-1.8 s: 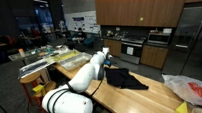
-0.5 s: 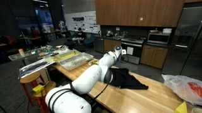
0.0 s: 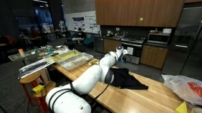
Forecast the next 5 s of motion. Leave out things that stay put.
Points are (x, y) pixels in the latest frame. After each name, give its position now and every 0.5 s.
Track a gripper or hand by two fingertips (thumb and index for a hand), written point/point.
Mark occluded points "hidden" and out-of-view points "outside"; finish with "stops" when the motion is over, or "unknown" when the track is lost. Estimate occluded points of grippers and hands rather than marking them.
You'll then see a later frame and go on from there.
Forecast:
gripper: (124, 59)/(119, 56) (125, 63)/(119, 62) (128, 63)/(122, 63) (127, 65)/(121, 65) (124, 65)/(118, 65) (125, 63)/(119, 65) (126, 63)/(120, 65) (122, 70)/(116, 70) (111, 69)/(106, 69) (113, 59)/(108, 59) (118, 56)/(113, 56)

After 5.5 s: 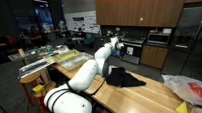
human hand: outside (174, 57)/(172, 57) (151, 59)/(147, 59) (161, 65)/(160, 67) (185, 66)/(183, 67) (183, 60)/(181, 62) (181, 55)/(180, 57) (179, 55)/(178, 57) (175, 56)/(174, 58) (175, 56)/(173, 57) (182, 62)/(181, 63)
gripper: (122, 57)/(117, 56) (126, 59)/(120, 57) (127, 61)/(122, 59) (127, 62)/(121, 60) (126, 62)/(121, 60) (126, 63)/(120, 61) (126, 64)/(121, 62) (125, 66)/(119, 63) (122, 66)/(116, 64) (123, 63)/(118, 61) (123, 62)/(118, 59)

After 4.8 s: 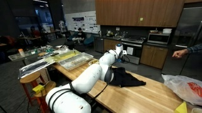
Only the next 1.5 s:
human hand: (175, 56)/(172, 57) (193, 71)/(193, 72) (195, 75)/(195, 76) outside

